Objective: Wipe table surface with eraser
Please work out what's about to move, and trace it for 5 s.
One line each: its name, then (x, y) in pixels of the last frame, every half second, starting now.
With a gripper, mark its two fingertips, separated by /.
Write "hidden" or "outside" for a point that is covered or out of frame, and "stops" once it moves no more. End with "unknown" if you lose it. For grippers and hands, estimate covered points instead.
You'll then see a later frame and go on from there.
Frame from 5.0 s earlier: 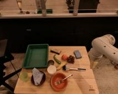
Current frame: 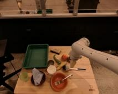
robot's right gripper: (71, 67)/(69, 55) (68, 67)/(67, 54) (66, 67)/(65, 55) (64, 67)/(63, 55) (62, 66)/(62, 55) (61, 65)/(62, 54) (60, 64)/(61, 54) (59, 64)/(61, 54) (58, 64)/(60, 54) stops

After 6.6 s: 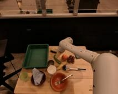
robot's right gripper: (56, 57)/(59, 48) (56, 56)/(59, 47) (57, 55)/(60, 47) (57, 54)/(60, 46) (57, 54)/(60, 46) (57, 53)/(60, 47) (58, 54)/(61, 47) (58, 53)/(61, 48) (61, 53)/(62, 49) (58, 54)/(61, 46) (57, 54)/(60, 46)

